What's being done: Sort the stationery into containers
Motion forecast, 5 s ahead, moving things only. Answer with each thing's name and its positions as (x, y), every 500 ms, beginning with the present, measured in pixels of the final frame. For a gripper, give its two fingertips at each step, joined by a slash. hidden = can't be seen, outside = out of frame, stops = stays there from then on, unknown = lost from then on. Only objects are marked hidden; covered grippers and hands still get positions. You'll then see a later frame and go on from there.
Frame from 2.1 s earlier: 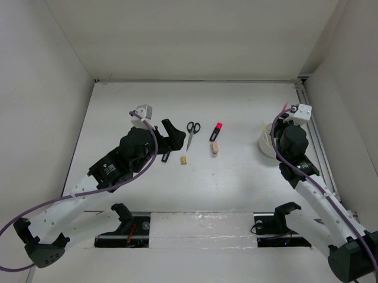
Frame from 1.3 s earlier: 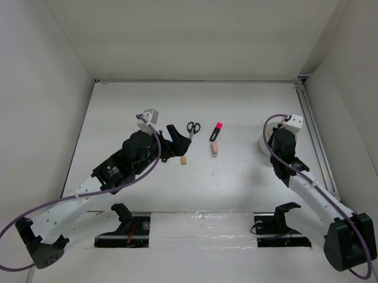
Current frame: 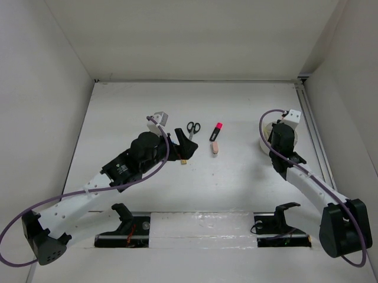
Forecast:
pink pen: hidden (277, 129) hidden hidden hidden hidden hidden hidden hidden (270, 133) (270, 133)
small pink stapler: (215, 148) (215, 148) (215, 148) (215, 148) (215, 148) (215, 148) (215, 148) (215, 148) (215, 148) (215, 148) (220, 142)
robot's left gripper: (177, 144)/(197, 145) (178, 144)/(197, 145) (178, 144)/(197, 145) (178, 144)/(197, 145) (174, 145)/(195, 141) (161, 139)/(182, 130) (154, 140)/(174, 132) (197, 145)/(218, 143) (207, 152)/(225, 151) (213, 152)/(217, 152) (212, 153)/(216, 153)
robot's right gripper: (279, 129)/(280, 129) (278, 129)/(279, 129) (274, 130)/(276, 130) (271, 130)/(278, 132) (253, 118)/(275, 123) (235, 129)/(256, 130) (226, 141)/(246, 141) (244, 129)/(267, 134) (249, 134)/(271, 138) (249, 134)/(271, 138) (251, 132)/(271, 135)

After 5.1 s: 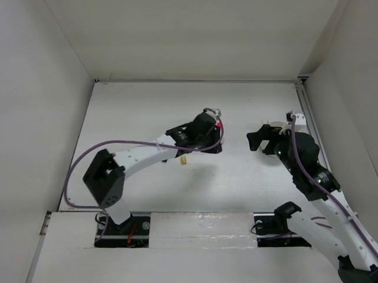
small pink stapler: (221, 141) (235, 147) (235, 150) (235, 148) (233, 145) (238, 136) (270, 124) (291, 132) (295, 141) (293, 144) (291, 143)
robot's left gripper: (217, 149)/(221, 149) (236, 155)/(237, 157) (235, 155)/(234, 158) (235, 154)/(234, 157) (234, 154)/(233, 157) (227, 143)/(234, 153) (186, 136)/(206, 139) (167, 142)/(189, 144) stops
robot's right gripper: (247, 133)/(267, 134) (235, 145)/(248, 134) (232, 150)/(240, 137) (232, 151)/(236, 140) (231, 146)/(233, 141) (235, 130)/(239, 127) (278, 112)/(284, 114) (305, 119)/(311, 122) (302, 134)/(306, 139) (299, 137)/(303, 142) (298, 135)/(302, 140)

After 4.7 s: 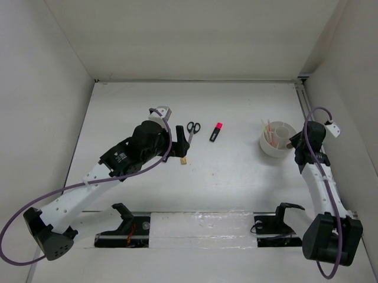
small tan eraser: (184, 160) (184, 160) (184, 160) (184, 160) (184, 160) (184, 160) hidden hidden hidden (211, 152) hidden
robot's left gripper: (167, 142)/(189, 145) (167, 142)/(189, 145) (167, 142)/(189, 145) (166, 143)/(188, 146) (166, 151)/(188, 150) (169, 154)/(189, 150) (179, 162)/(190, 161) (183, 161)/(187, 161) (189, 161)/(192, 161) (211, 155)/(213, 157) (218, 166)/(221, 169)
robot's right gripper: (298, 136)/(302, 141) (297, 136)/(301, 141) (296, 136)/(301, 142) (292, 128)/(305, 141) (255, 123)/(271, 127) (230, 137)/(247, 137) (239, 134)/(256, 134) (238, 136)/(255, 136) (239, 136)/(255, 135) (232, 144)/(243, 140) (227, 154)/(234, 150)

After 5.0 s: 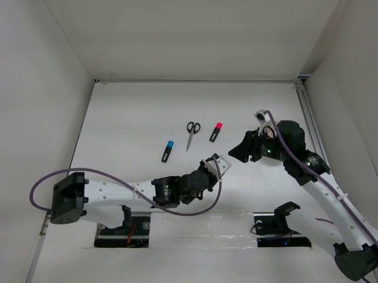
small tan eraser: hidden hidden hidden hidden (265, 123) hidden hidden hidden (294, 135) hidden hidden
robot's left gripper: (217, 166)/(220, 168) (219, 163)/(222, 165) (221, 161)/(224, 164) (212, 152)/(232, 169) (194, 159)/(217, 168) (189, 166)/(211, 174) (190, 170)/(212, 179) (190, 169)/(211, 178) (190, 168)/(211, 178) (188, 167)/(209, 175) (171, 151)/(193, 149)
robot's right gripper: (228, 152)/(235, 149) (221, 163)/(227, 159) (220, 161)/(221, 161) (225, 149)/(226, 149) (269, 113)/(271, 112) (294, 115)/(297, 114) (296, 124)/(298, 123) (294, 128)/(296, 127) (292, 129)/(296, 129) (293, 123)/(301, 123) (263, 89)/(286, 86)

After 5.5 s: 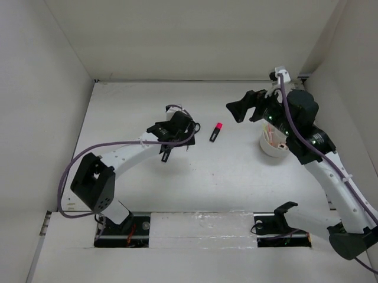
blue-capped black highlighter: (167, 152) (167, 152) (167, 152) (182, 151) (198, 150) (210, 149) (211, 148) (216, 144) (239, 128) (285, 111) (289, 112)
robot's left gripper: (167, 141)/(189, 139) (159, 153)/(178, 151) (166, 151)/(169, 151) (191, 155)/(195, 156) (208, 154)/(212, 156) (210, 148)/(214, 150) (212, 148)/(216, 150) (214, 148)/(217, 150) (200, 142)/(222, 153) (183, 143)/(207, 147) (182, 144)/(206, 148)
robot's right gripper: (229, 103)/(247, 97) (202, 124)/(219, 114) (210, 116)/(227, 107) (211, 119)/(225, 113) (216, 136)/(227, 130) (213, 148)/(222, 144) (213, 143)/(217, 141) (213, 142)/(214, 141) (240, 118)/(242, 118) (290, 103)/(293, 104) (293, 104)/(296, 106)

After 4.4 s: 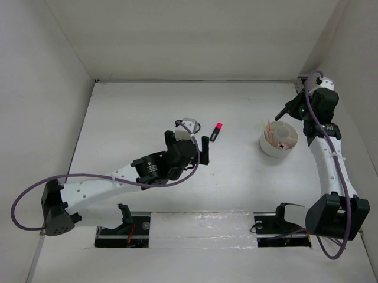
blue-capped black highlighter: (284, 111) (290, 112) (281, 115) (278, 121) (274, 128) (270, 132) (270, 132) (270, 132) (270, 132) (270, 132) hidden
pink-capped black highlighter: (216, 132) (216, 132) (216, 132) (216, 132) (216, 132) (216, 132) (216, 132) hidden hidden (213, 142) (215, 134)
robot's left gripper: (184, 143)/(208, 148) (182, 144)/(206, 148) (182, 144)/(205, 148) (182, 145)/(205, 149) (183, 146)/(206, 150) (188, 141)/(209, 146) (208, 128)/(224, 135) (212, 132)/(222, 136) (212, 139)/(215, 140) (211, 144)/(214, 145) (214, 136)/(217, 138)
robot's right gripper: (286, 103)/(289, 105) (294, 104)/(297, 106) (282, 107)/(285, 108) (283, 113)/(286, 114) (278, 112)/(288, 117) (273, 89)/(294, 96) (260, 100)/(280, 104) (258, 102)/(278, 104) (263, 102)/(282, 103) (246, 113)/(260, 113) (219, 128)/(230, 126)

